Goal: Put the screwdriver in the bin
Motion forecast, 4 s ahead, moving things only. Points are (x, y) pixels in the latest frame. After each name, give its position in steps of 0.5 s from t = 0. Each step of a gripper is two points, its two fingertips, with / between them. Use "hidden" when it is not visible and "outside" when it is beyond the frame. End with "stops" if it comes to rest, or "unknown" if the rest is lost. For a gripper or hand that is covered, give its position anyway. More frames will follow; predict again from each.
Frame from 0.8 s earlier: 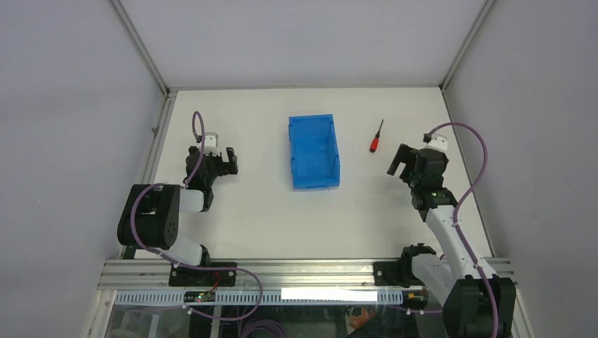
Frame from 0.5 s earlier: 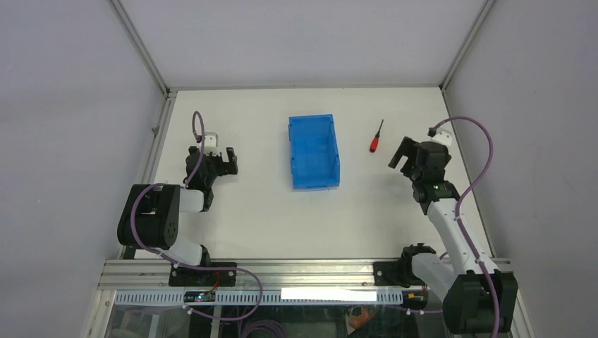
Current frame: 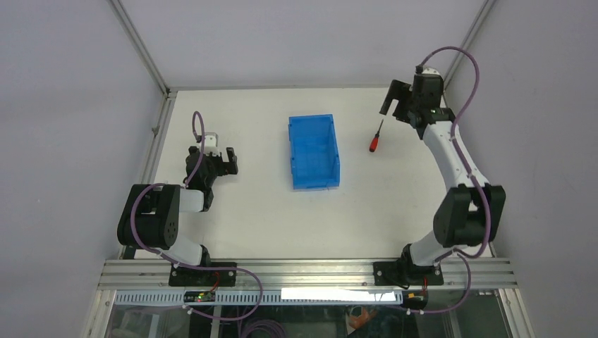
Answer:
red-handled screwdriver: (377, 137) (377, 137) (377, 135) (347, 120) (326, 134) (312, 155) (312, 162) stops
robot's right gripper: (384, 108)/(410, 116) (370, 139)/(390, 143) (376, 143)/(378, 143) (360, 119)/(363, 119) (313, 138)/(317, 137) (313, 162)/(316, 160) (313, 169)/(319, 166) (307, 143)/(323, 137) (390, 124)/(419, 128)

